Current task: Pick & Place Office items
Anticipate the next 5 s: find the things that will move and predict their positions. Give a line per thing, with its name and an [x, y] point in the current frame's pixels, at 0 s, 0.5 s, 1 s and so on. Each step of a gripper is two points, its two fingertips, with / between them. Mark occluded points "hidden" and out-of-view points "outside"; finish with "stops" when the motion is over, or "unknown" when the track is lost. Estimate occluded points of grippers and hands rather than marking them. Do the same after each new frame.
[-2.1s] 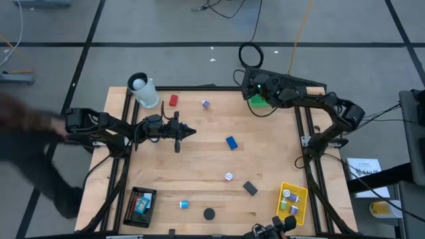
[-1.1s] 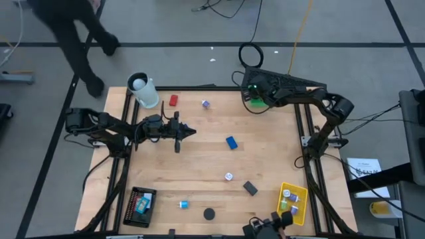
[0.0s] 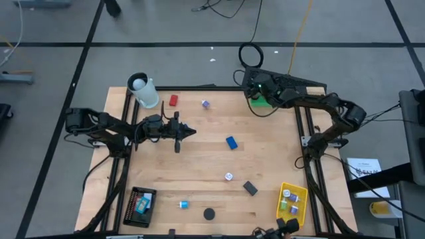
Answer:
blue eraser: [183, 129] [183, 129] [183, 129] [183, 129] [183, 129] [183, 129] hidden [183, 129] [183, 129] [181, 132] [173, 151]
robot's left gripper: [196, 131]/[196, 132] [197, 132]/[197, 133] [197, 131]/[197, 132] [201, 134]/[201, 135] [204, 145]/[204, 146] [189, 148]/[189, 149] [184, 128]/[187, 135] [180, 120]/[185, 131] [181, 124]/[184, 133] [182, 130]/[184, 136] [174, 142]/[174, 149]
robot's right gripper: [251, 81]/[261, 77] [240, 109]/[241, 109] [244, 123]/[244, 122] stops

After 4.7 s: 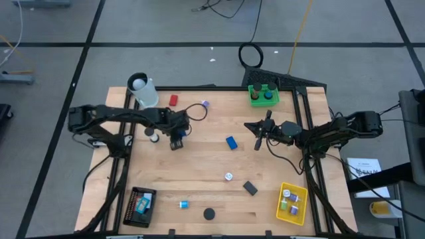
blue eraser: [181, 133] [169, 160] [154, 184] [142, 200] [141, 198] stops
robot's left gripper: [179, 132]/[181, 138] [168, 153]/[168, 160] [145, 191]/[146, 198] [138, 201]/[143, 206] [135, 198]/[141, 203] [147, 185]/[153, 193] [184, 181]/[184, 184] [197, 165]/[197, 167] [198, 152]/[198, 152] [201, 139]/[201, 140] [200, 127]/[200, 127]

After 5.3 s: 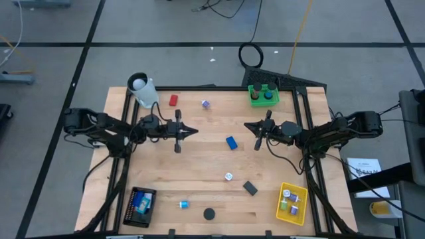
robot's right gripper: [244, 124]/[244, 123] [246, 119]/[246, 119] [238, 125]/[238, 125] [243, 141]/[243, 141] [236, 166]/[237, 164] [229, 183]/[232, 172] [225, 180]/[229, 169] [227, 181]/[229, 174] [229, 182]/[230, 171] [227, 183]/[227, 172] [228, 181]/[228, 175]

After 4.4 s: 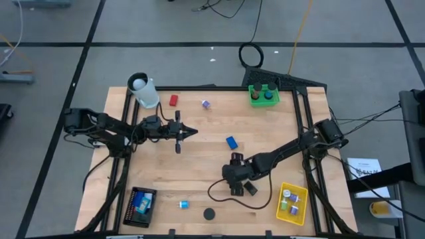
robot's right gripper: [227, 182]/[227, 171] [228, 181]/[228, 175] [227, 182]/[227, 172] [227, 180]/[227, 175] [245, 184]/[246, 178] [281, 202]/[283, 196] [291, 211]/[294, 206] [290, 213]/[294, 206] [291, 212]/[294, 207] [294, 214]/[294, 214] [292, 221]/[292, 221]

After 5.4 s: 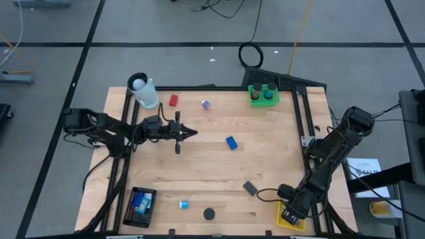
robot's left gripper: [198, 132]/[198, 133] [198, 132]/[198, 133] [198, 132]/[198, 133] [198, 133]/[198, 134] [199, 139]/[199, 140] [197, 157]/[197, 158] [196, 143]/[196, 143] [188, 119]/[189, 120] [180, 109]/[182, 110] [170, 104]/[178, 109] [169, 102]/[178, 106]
robot's right gripper: [292, 216]/[293, 215] [296, 212]/[298, 209] [295, 209]/[295, 209] [287, 209]/[288, 209] [248, 169]/[248, 169] [238, 142]/[238, 142] [239, 137]/[239, 137] [239, 136]/[239, 136] [241, 135]/[241, 135] stops

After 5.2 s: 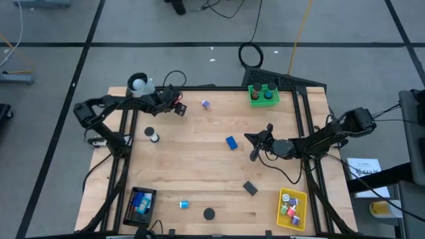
red eraser: [173, 100] [174, 101] [180, 106] [185, 119] [187, 130] [188, 128] [189, 129] [182, 137] [158, 178] [145, 205] [141, 216]
robot's left gripper: [170, 101]/[179, 105] [169, 101]/[177, 104] [174, 105]/[179, 108] [179, 125]/[181, 131] [185, 125]/[188, 135] [186, 124]/[189, 131] [186, 125]/[190, 134] [180, 134]/[181, 140] [163, 176]/[163, 183] [143, 211]/[141, 218] [144, 214]/[143, 221]

